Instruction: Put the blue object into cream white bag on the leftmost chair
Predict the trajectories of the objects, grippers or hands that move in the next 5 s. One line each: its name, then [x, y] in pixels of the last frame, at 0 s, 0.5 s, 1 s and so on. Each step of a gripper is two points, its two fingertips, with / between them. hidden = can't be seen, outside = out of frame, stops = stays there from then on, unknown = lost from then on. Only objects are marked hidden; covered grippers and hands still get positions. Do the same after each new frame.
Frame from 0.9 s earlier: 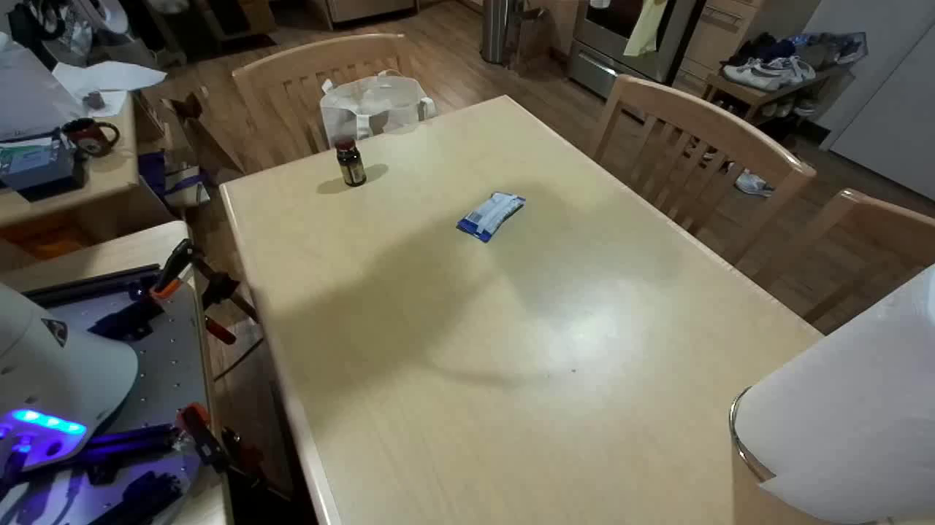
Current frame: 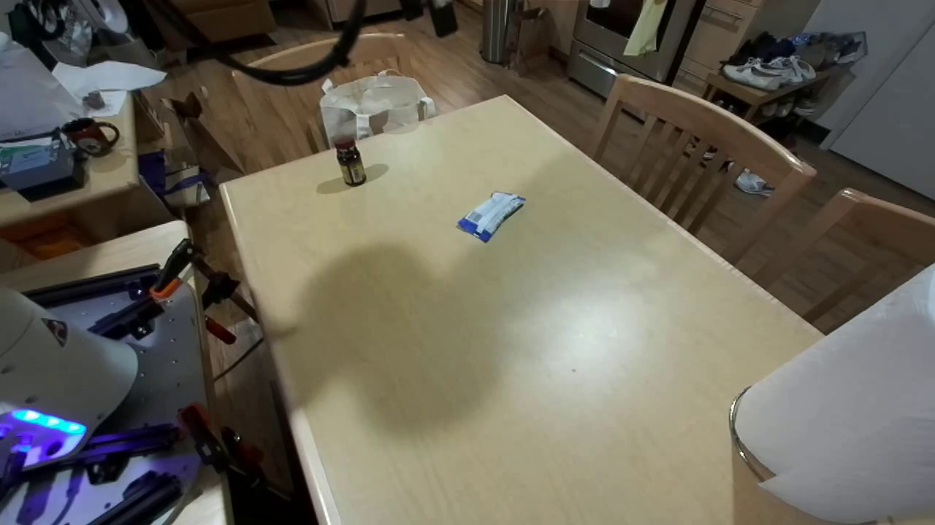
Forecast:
blue and white snack packet: [491, 216] [491, 216] [491, 216] [491, 216] [491, 216] [491, 216] [491, 212] [492, 198] [492, 183] [486, 161] [465, 123]
gripper: [449, 36]/[419, 22] [467, 47]/[435, 33] [481, 121]/[444, 104] [508, 169]/[470, 154] [513, 174]/[478, 157] [505, 211]/[472, 192] [501, 223]/[467, 204] [499, 229]/[469, 214] [498, 220]/[479, 211] [501, 146]/[483, 143] [496, 136]/[479, 133]

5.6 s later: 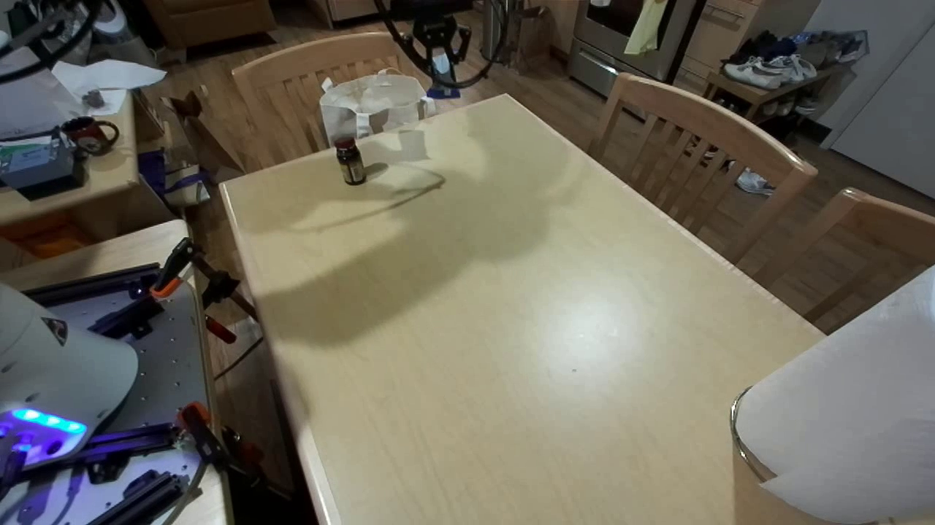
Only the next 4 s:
blue and white snack packet: [441, 77] [423, 61] [408, 51] [373, 63] [368, 83] [370, 86] hidden hidden hidden
gripper: [453, 84]/[437, 86] [435, 67]/[421, 72] [416, 53]/[404, 59] [374, 61]/[365, 67] [374, 90]/[368, 95] [371, 78]/[368, 84] [376, 55]/[369, 69] [441, 39]/[423, 58] [459, 92]/[433, 104]

